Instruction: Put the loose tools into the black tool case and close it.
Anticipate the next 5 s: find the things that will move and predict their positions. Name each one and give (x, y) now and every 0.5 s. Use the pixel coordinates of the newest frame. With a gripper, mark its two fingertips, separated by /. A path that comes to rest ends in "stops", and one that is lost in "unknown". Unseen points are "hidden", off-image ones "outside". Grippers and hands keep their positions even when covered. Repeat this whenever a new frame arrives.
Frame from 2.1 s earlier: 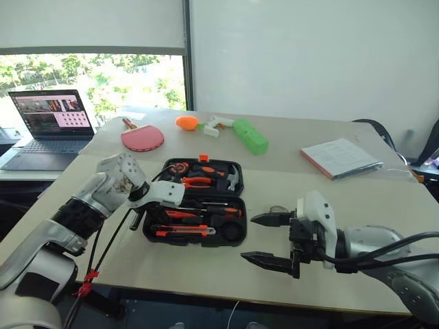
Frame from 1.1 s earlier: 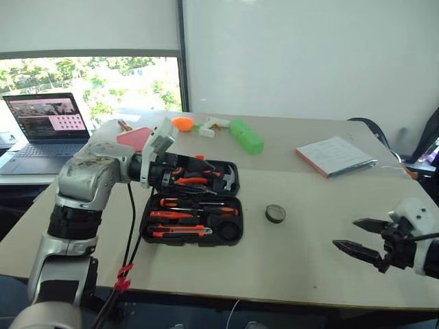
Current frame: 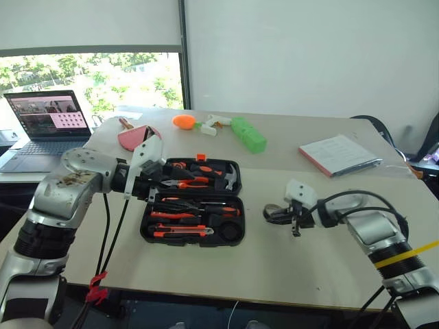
black tape roll: (273, 213) (233, 220) (233, 227) (232, 231) (230, 231) (240, 241) (249, 255) (251, 280) stops
black tool case: (195, 203) (195, 203) (195, 203) (195, 203) (195, 203) (203, 210) (209, 222) (210, 241) stops
left gripper: (195, 207)/(195, 177) (191, 208)/(191, 177) (189, 207)/(189, 175) (177, 202)/(175, 178) (143, 195)/(141, 193) (152, 211)/(151, 208) (159, 228)/(159, 224) (156, 244)/(155, 239) (155, 228)/(150, 221) (170, 209)/(168, 205) (173, 207)/(173, 203)
right gripper: (266, 220)/(270, 214) (225, 232)/(230, 225) (226, 236)/(229, 230) (238, 230)/(241, 223) (259, 210)/(260, 208) (259, 222)/(260, 219) (261, 238)/(261, 235) (267, 260)/(268, 255) (270, 244)/(276, 232) (259, 219)/(265, 212) (255, 217)/(257, 214)

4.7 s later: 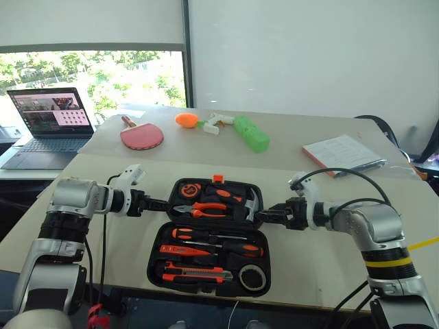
black tape roll: (252, 278) (252, 278) (248, 278) (256, 265) (260, 257) (256, 257) (252, 263) hidden hidden hidden hidden
black tool case: (211, 239) (211, 239) (208, 238) (216, 223) (222, 213) (222, 216) (219, 228) (218, 237) (218, 243) stops
left gripper: (173, 208)/(172, 204) (174, 206)/(173, 203) (173, 206)/(172, 202) (179, 197)/(177, 193) (181, 190)/(179, 187) (177, 193)/(174, 189) (170, 202)/(166, 197) (151, 213)/(145, 199) (157, 211)/(152, 199) (181, 205)/(180, 203) (187, 200)/(186, 198)
right gripper: (254, 217)/(256, 214) (256, 217)/(257, 215) (255, 216)/(257, 213) (263, 206)/(265, 202) (270, 201)/(272, 197) (271, 208)/(274, 204) (270, 229)/(273, 222) (271, 282)/(274, 263) (266, 305)/(268, 288) (256, 283)/(258, 280) (262, 276)/(263, 274)

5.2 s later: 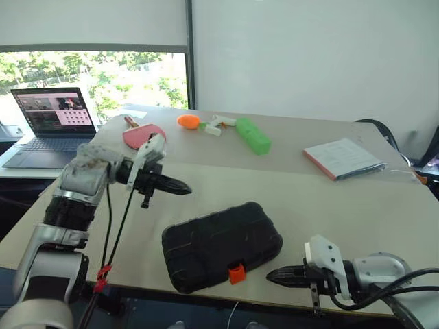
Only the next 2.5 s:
black tool case: (221, 247) (221, 247) (220, 247) (217, 245) (217, 241) (213, 239)
left gripper: (192, 192)/(191, 190) (226, 238)/(227, 235) (225, 237)/(227, 234) (224, 234)/(225, 231) (227, 233)/(227, 228) (212, 223)/(213, 211)
right gripper: (266, 278)/(267, 276) (242, 286)/(243, 284) (233, 285)/(234, 283) (231, 279)/(232, 275) (236, 273)/(237, 265) (271, 262)/(275, 241)

